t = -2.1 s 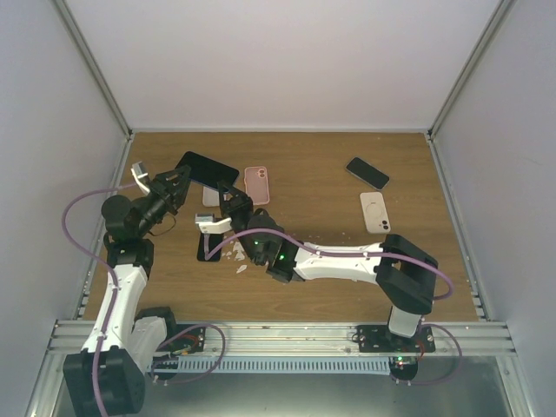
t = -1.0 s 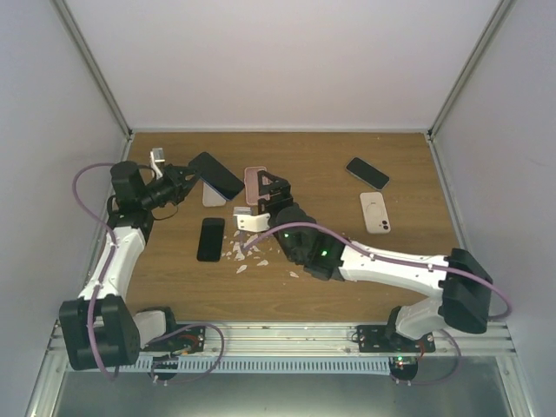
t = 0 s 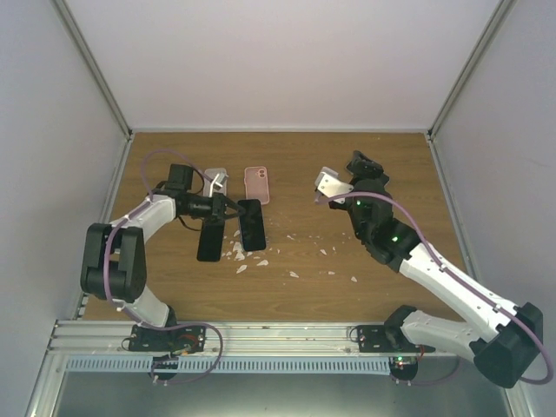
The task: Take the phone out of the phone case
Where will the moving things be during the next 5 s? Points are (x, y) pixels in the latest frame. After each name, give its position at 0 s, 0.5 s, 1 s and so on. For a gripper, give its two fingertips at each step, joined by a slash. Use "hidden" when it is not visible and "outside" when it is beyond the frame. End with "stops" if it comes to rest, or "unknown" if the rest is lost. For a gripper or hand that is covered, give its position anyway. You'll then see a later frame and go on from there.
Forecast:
black smartphone: (252, 225) (254, 236) (256, 237) stops
robot's left gripper: (243, 212)/(244, 211) (248, 224)/(249, 223) (251, 226)/(252, 225) (249, 228)/(253, 225) (241, 223)/(252, 218) (238, 216)/(251, 214) (236, 208)/(248, 209) (234, 206)/(247, 208) (232, 206)/(246, 208) (229, 205)/(243, 206) (227, 206)/(241, 206)
robot's right gripper: (340, 180)/(358, 152) (345, 186)/(364, 157) (346, 188)/(365, 159) (345, 189)/(364, 160) (345, 187)/(366, 158) (348, 188)/(369, 160) (326, 190)/(342, 157) (340, 196)/(359, 171) (363, 206)/(390, 194) (361, 212)/(389, 207) (361, 218)/(389, 213)

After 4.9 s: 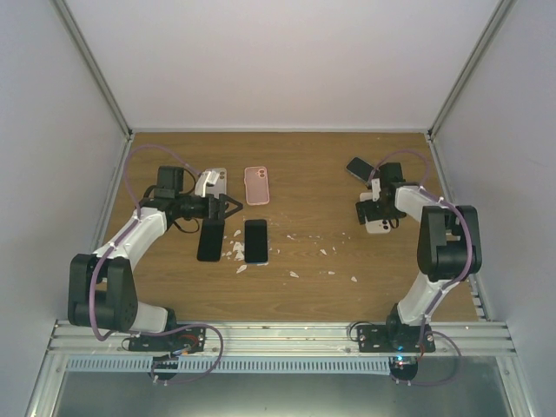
phone in pale pink case with ring: (375, 213) (374, 213) (376, 214) (359, 217) (342, 231) (335, 241) (328, 249) (327, 250) (322, 234) (305, 181) (289, 140)
robot's left gripper: (227, 206)/(241, 206) (225, 205)/(240, 205) (224, 206)/(239, 206) (226, 206)/(240, 207) (249, 214)/(262, 220) (285, 218)/(292, 229) (308, 232)/(310, 244) (313, 246)/(314, 252) (307, 236)/(307, 237) (285, 188)/(286, 190) (271, 154)/(273, 156)
robot's right gripper: (360, 217)/(389, 213) (362, 214)/(386, 212) (363, 214)/(385, 210) (347, 221)/(367, 208) (339, 238)/(350, 215) (336, 254)/(337, 227) (334, 261)/(328, 235) (333, 263)/(326, 237) (329, 252)/(325, 218) (322, 205)/(340, 169) (334, 135)/(369, 114)

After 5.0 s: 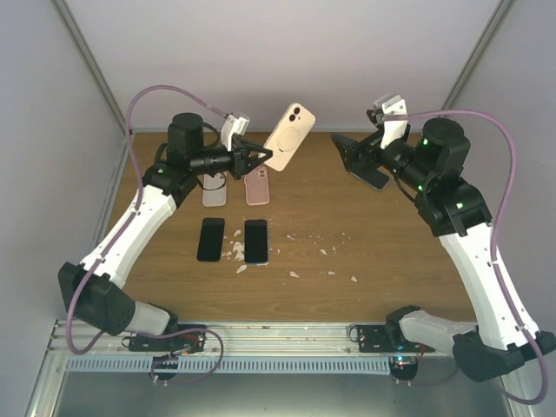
phone in pale pink case with ring: (288, 137) (304, 132) (323, 130) (338, 147) (345, 151) (356, 150) (356, 149) (346, 165) (330, 181) (321, 185) (317, 182)
robot's left gripper: (270, 151)/(271, 153) (289, 144)/(293, 147) (303, 146)/(305, 150) (323, 159)/(325, 162) (327, 162)/(328, 165) (324, 162)/(328, 180) (300, 154)/(316, 191) (284, 156)/(294, 193) (293, 178)/(292, 206) (303, 196)/(300, 213) (302, 199)/(302, 201)
robot's right gripper: (333, 135)/(368, 113) (326, 125)/(354, 113) (336, 126)/(356, 132) (346, 132)/(356, 140) (355, 138)/(358, 142) (363, 138)/(364, 140) (364, 130)/(365, 131) (350, 147)/(350, 146) (329, 171)/(328, 169) (320, 173)/(319, 172) (320, 172)/(318, 165)

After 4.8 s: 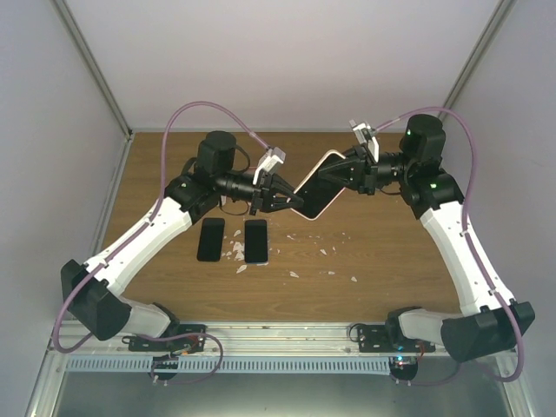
phone in pale pink case with ring: (320, 185) (313, 177) (309, 170) (308, 167) (310, 169) (311, 171) (311, 172) (312, 171) (311, 174) (313, 169) (316, 165)
robot's left gripper: (303, 201)/(303, 203) (293, 193)/(293, 195) (292, 183)/(292, 184) (292, 184)/(292, 185) (284, 184)/(285, 189) (278, 190)/(279, 196) (279, 190)/(280, 196) (281, 192)/(282, 197) (278, 189)/(279, 190) (278, 192)/(279, 197) (285, 184)/(285, 190)
robot's right gripper: (319, 172)/(319, 170) (324, 164)/(323, 152) (322, 153)/(324, 150) (320, 148)/(321, 148) (322, 150)/(322, 150) (325, 153)/(325, 152) (324, 154)/(324, 153) (325, 153)/(324, 153) (325, 153)/(324, 152) (327, 150)/(327, 149) (328, 148)/(329, 148)

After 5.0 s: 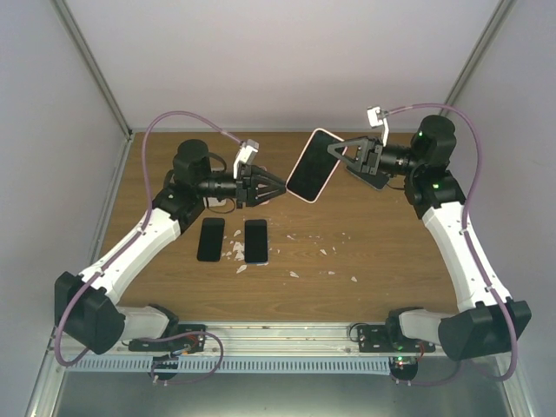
phone in pale pink case with ring: (316, 165) (316, 164) (316, 164) (315, 171) (314, 178) (314, 178) (316, 176) (316, 174) (315, 172) (312, 175) (311, 180)
robot's left gripper: (285, 184)/(285, 190) (285, 181)/(287, 186) (283, 180)/(283, 181) (280, 185)/(284, 190) (285, 184)/(285, 196) (287, 186)/(287, 196) (286, 190)/(287, 199) (287, 190)/(287, 197) (290, 190)/(290, 195) (296, 182)/(296, 187) (304, 186)/(302, 191)
robot's right gripper: (329, 148)/(329, 147) (329, 148)/(329, 147) (329, 145)/(329, 145) (327, 149)/(326, 148) (326, 161)/(326, 159) (327, 161)/(326, 159) (328, 158)/(327, 157) (328, 156)/(327, 155) (324, 154)/(324, 152) (321, 156)/(321, 155) (319, 160)/(318, 159)

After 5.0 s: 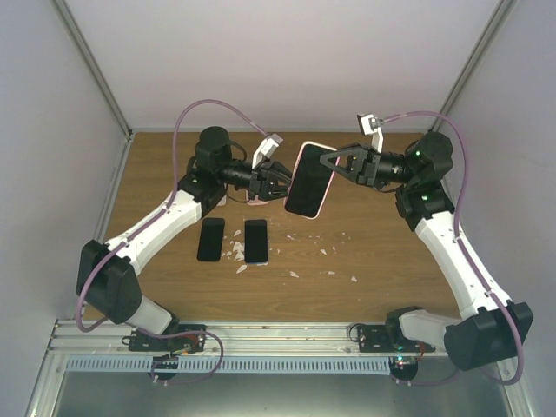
phone in pale pink case with ring: (311, 180) (307, 179) (301, 179) (290, 174) (275, 166) (267, 168) (263, 170) (262, 170) (261, 169) (261, 167) (262, 164)
robot's left gripper: (305, 187)/(302, 191) (306, 187)/(304, 190) (298, 188)/(298, 189) (283, 181)/(283, 181) (270, 174)/(271, 173) (263, 176)/(264, 174) (261, 177)/(261, 175) (260, 177)/(261, 175) (259, 176)/(260, 174) (260, 176)/(261, 174) (262, 172)/(262, 170)
robot's right gripper: (319, 160)/(318, 159) (318, 161)/(318, 160) (320, 166)/(318, 163) (333, 150)/(341, 136) (309, 165)/(327, 135) (288, 184)/(302, 149) (266, 187)/(277, 156) (256, 192)/(265, 163) (260, 188)/(267, 163) (262, 185)/(266, 169) (262, 175)/(264, 168)

